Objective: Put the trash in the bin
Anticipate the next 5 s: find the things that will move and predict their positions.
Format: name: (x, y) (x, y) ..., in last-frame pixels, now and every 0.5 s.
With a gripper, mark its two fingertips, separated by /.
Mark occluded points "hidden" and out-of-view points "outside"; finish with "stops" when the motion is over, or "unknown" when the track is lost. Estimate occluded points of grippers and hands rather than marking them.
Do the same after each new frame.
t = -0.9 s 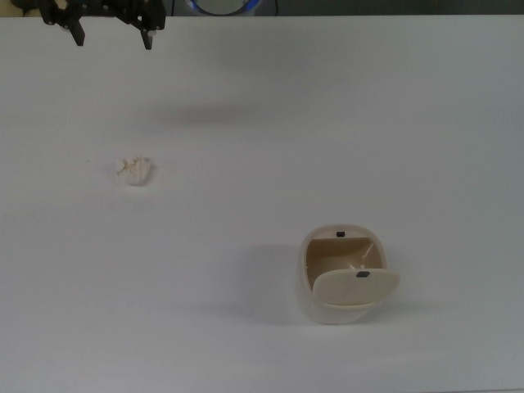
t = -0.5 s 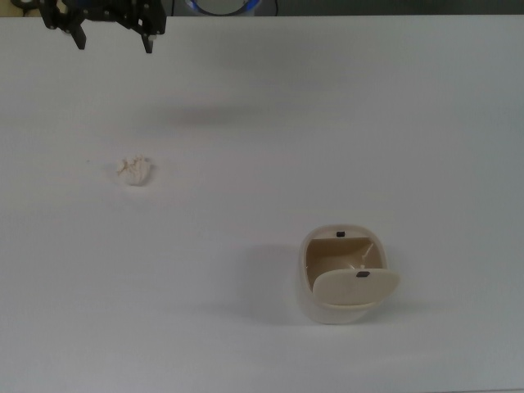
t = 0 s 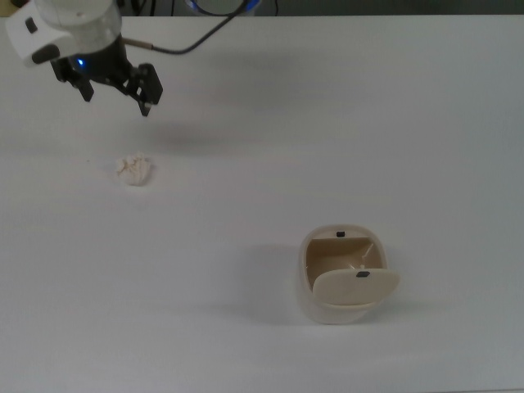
crumpled white paper ball: (134, 170) (134, 170) (134, 170) (134, 170) (129, 174) (164, 187) (260, 202) (338, 225) hidden hidden hidden
gripper: (92, 97)/(145, 111) (105, 133)/(149, 152) (109, 139)/(151, 159) (112, 160)/(150, 181) (121, 172)/(145, 185) (152, 186)/(167, 193) (255, 205)/(270, 209) (344, 234)/(364, 236) (311, 251)/(363, 262) (272, 146)/(331, 153) (171, 80)/(232, 85)

